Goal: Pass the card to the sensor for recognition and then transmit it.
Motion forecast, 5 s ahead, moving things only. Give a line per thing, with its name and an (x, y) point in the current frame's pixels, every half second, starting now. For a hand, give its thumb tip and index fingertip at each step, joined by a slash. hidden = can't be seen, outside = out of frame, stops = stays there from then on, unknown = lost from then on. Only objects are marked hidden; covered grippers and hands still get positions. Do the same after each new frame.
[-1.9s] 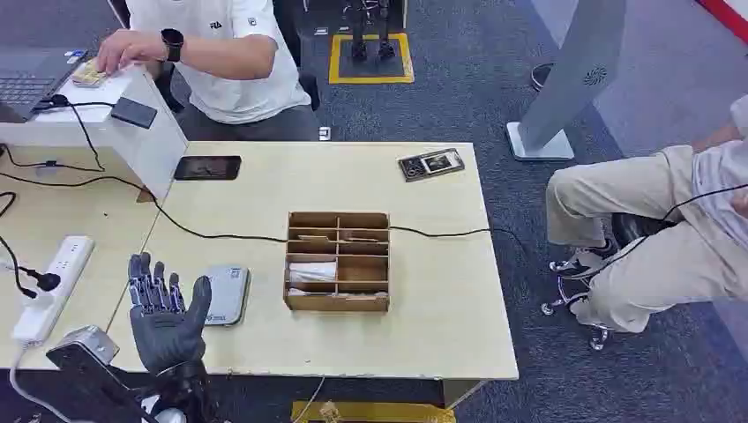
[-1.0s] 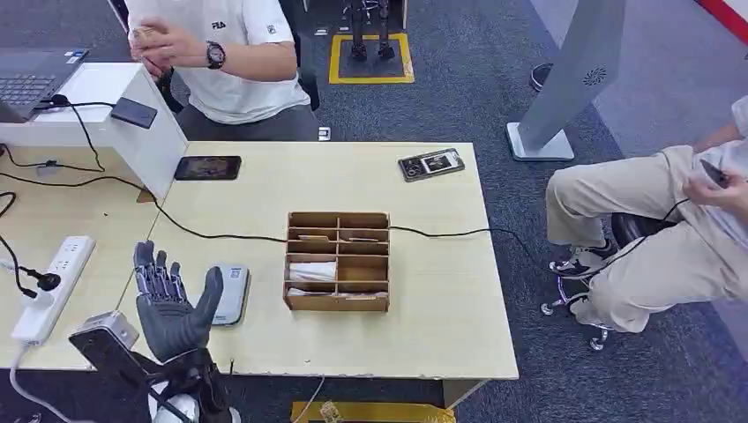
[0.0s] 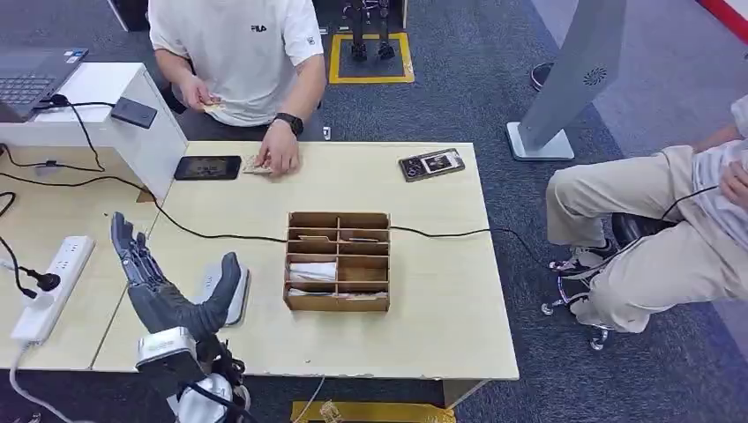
yellow printed card: (210, 105) (206, 91) (191, 138) (196, 183) (238, 226) (240, 222) (237, 219) (233, 217) (227, 229) (244, 247) (224, 248)
silver card reader: (224, 294) (224, 294) (224, 294) (224, 294) (224, 294) (224, 294) (224, 294) (224, 294) (224, 294) (226, 293) (241, 291)
white handheld controller: (743, 166) (740, 164) (718, 162) (672, 154) (641, 144) (640, 143) (648, 147) (645, 179) (629, 196) (621, 202) (618, 225)
robot hand: (230, 254)/(141, 234) (207, 252)/(79, 221) (206, 257)/(98, 221) (223, 256)/(156, 216) (243, 258)/(212, 196) (244, 242)/(235, 204) (239, 227)/(238, 211) (235, 222)/(235, 211) (236, 230)/(237, 220) (254, 245)/(251, 236) (229, 248)/(225, 239)
right hand of person in white T-shirt, with watch: (258, 161)/(267, 173) (214, 90)/(210, 98) (204, 128)/(207, 134) (210, 168)/(219, 173) (251, 209)/(260, 212) (256, 208)/(265, 210) (264, 184)/(270, 192) (238, 146)/(252, 169) (237, 147)/(244, 171) (202, 243)/(215, 262) (218, 241)/(226, 262)
left hand of person in white T-shirt: (213, 101)/(206, 109) (207, 90)/(213, 101) (197, 106)/(197, 116) (191, 119)/(190, 130) (193, 126)/(190, 137) stops
seated operator's hand: (734, 164)/(725, 173) (732, 165)/(721, 173) (717, 155)/(696, 169) (670, 144)/(652, 159) (635, 134)/(624, 149) (633, 135)/(622, 149) (642, 138)/(630, 152) (635, 173)/(626, 185) (616, 190)/(612, 202) (609, 200)/(607, 210) (615, 218)/(603, 230)

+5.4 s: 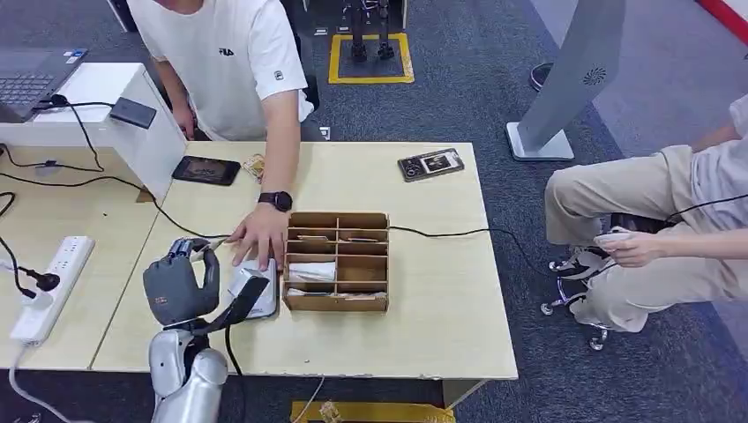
yellow printed card: (207, 249) (199, 257) (208, 269) (224, 291) (234, 297) (236, 298) (230, 249) (223, 200) (244, 137) (99, 78) (97, 78)
silver card reader: (252, 289) (231, 289) (229, 287) (229, 287) (229, 287) (229, 287) (229, 287) (229, 287) (229, 287) (229, 287) hidden
white handheld controller: (616, 243) (608, 245) (600, 252) (596, 259) (596, 261) (618, 208) (600, 178) (582, 148) (600, 150) (714, 136) (732, 133)
robot hand: (209, 250)/(205, 242) (201, 257)/(199, 249) (210, 270)/(207, 261) (231, 293)/(227, 284) (241, 298)/(238, 287) (245, 299)/(242, 289) (237, 252)/(229, 241) (229, 204)/(216, 193) (234, 210)/(209, 176) (265, 210)/(198, 171) (312, 262)/(262, 202)
right hand of person in white T-shirt, with watch: (230, 240)/(235, 263) (223, 235)/(223, 261) (222, 235)/(221, 259) (222, 235)/(221, 259) (222, 235)/(221, 259) (223, 236)/(222, 259) (230, 213)/(229, 231) (237, 190)/(235, 203) (254, 133)/(249, 144) (112, 75)/(103, 69) (176, 91)/(176, 103)
left hand of person in white T-shirt: (194, 124)/(192, 138) (195, 124)/(193, 138) (195, 124)/(193, 138) (195, 124)/(193, 138) (196, 125)/(194, 139) (196, 125)/(194, 139) (196, 125)/(193, 139) (195, 125)/(193, 139) (195, 124)/(193, 138) (195, 123)/(193, 137) (209, 130)/(203, 139)
seated operator's hand: (619, 233)/(601, 245) (610, 231)/(593, 247) (604, 237)/(589, 255) (602, 247)/(586, 262) (601, 248)/(586, 263) (618, 199)/(603, 210) (601, 168)/(583, 179) (583, 138)/(562, 147) (610, 134)/(581, 150) (734, 130)/(697, 124) (720, 116)/(708, 133)

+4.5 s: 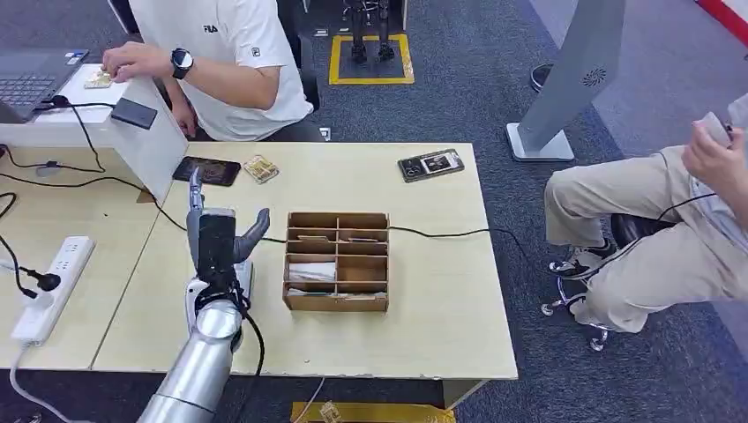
white handheld controller: (714, 136) (732, 133) (697, 143) (666, 152) (655, 158) (650, 160) (650, 160) (651, 161) (653, 160) (659, 154) (667, 147)
robot hand: (265, 210)/(198, 171) (312, 262)/(262, 202) (341, 291)/(318, 221) (363, 315)/(364, 238) (356, 319)/(370, 249) (348, 320)/(367, 256) (345, 321)/(366, 260) (349, 312)/(360, 278) (354, 306)/(363, 289) stops
right hand of person in white T-shirt, with watch: (112, 75)/(103, 69) (176, 91)/(176, 103) outside outside outside outside outside outside outside outside outside
left hand of person in white T-shirt: (195, 123)/(193, 137) (209, 130)/(203, 139) outside outside outside outside outside outside outside outside outside
seated operator's hand: (734, 130)/(697, 124) (720, 116)/(708, 133) (686, 129)/(676, 143) (656, 142)/(648, 152) (646, 149)/(638, 160) (641, 153)/(633, 163) (642, 151)/(633, 163) (644, 152)/(634, 163) (646, 151)/(637, 163) (659, 145)/(644, 154) (676, 139)/(653, 143)

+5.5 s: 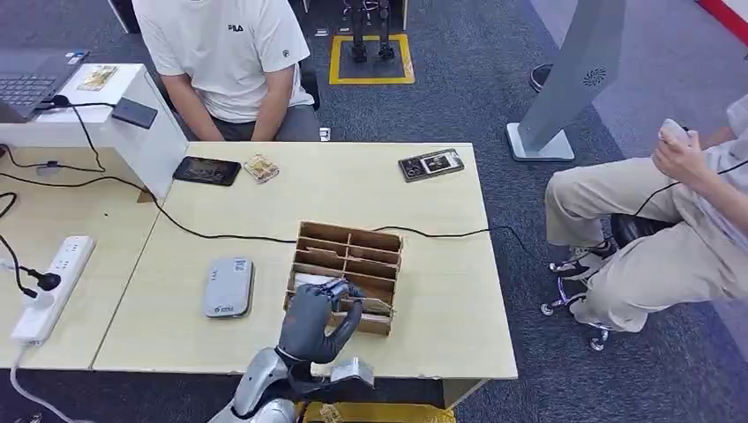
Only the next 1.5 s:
gold card: (367, 304) (349, 263) (317, 201) (277, 173)
white handheld controller: (674, 139) (667, 127) (612, 126) (587, 141)
robot hand: (358, 304)/(359, 292) (328, 264)/(326, 252) (297, 208)/(291, 197) (268, 180)/(259, 169)
right hand of person in white T-shirt, with watch: outside (242, 139)/(247, 145) (275, 130)/(285, 143) (292, 175)/(297, 185)
seated operator's hand: (692, 132)/(662, 132) (679, 117)/(652, 124) (617, 115)/(596, 132) (590, 126)/(573, 145)

